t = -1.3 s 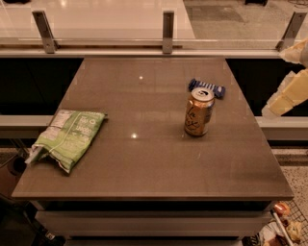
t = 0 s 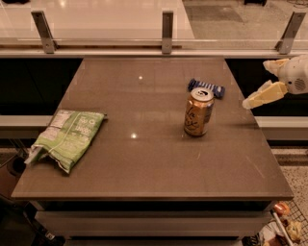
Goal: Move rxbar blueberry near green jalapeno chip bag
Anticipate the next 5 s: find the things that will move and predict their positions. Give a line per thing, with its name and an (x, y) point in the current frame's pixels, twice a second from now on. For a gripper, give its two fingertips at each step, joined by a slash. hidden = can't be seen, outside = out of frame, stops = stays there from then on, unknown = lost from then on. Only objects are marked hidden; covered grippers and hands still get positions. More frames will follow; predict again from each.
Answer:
robot gripper with yellow fingers: (244, 105)/(264, 64) (241, 104)/(261, 64) (232, 102)/(250, 64) (224, 101)/(239, 66) (217, 104)/(231, 71) (211, 107)/(225, 74) (204, 105)/(218, 75) (203, 102)/(215, 76) (202, 98)/(212, 77) (202, 94)/(209, 78) (202, 89)/(205, 80)

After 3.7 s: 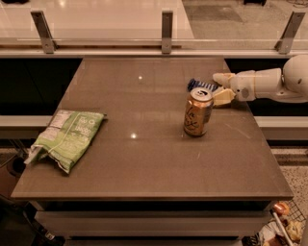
blue rxbar blueberry: (206, 89) (206, 87) (206, 85) (207, 83) (211, 81) (217, 71) (223, 63) (222, 58) (215, 56) (202, 60) (190, 67)
robot gripper with yellow fingers: (202, 101)/(214, 76) (202, 97)/(211, 78) (202, 92)/(208, 79) (203, 88)/(207, 79) (207, 85)/(210, 76) (213, 76)/(216, 66) (219, 69)/(221, 58) (218, 64)/(220, 52) (209, 62)/(212, 49) (197, 66)/(200, 53) (185, 74)/(187, 59)

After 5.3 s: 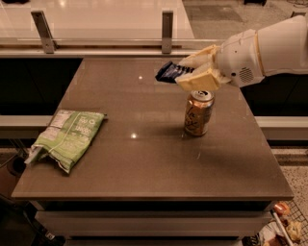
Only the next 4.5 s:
blue rxbar blueberry: (182, 73) (171, 84) (159, 94) (147, 104) (139, 109) (133, 113) (126, 117) (119, 121) (116, 122) (114, 127)
robot gripper with yellow fingers: (176, 80)/(179, 65) (165, 91)/(168, 75) (154, 101)/(157, 86) (142, 112)/(145, 96) (134, 118)/(137, 102) (128, 121)/(131, 105) (121, 125)/(123, 109) (115, 129)/(117, 113) (113, 129)/(114, 113) (111, 135)/(112, 117)

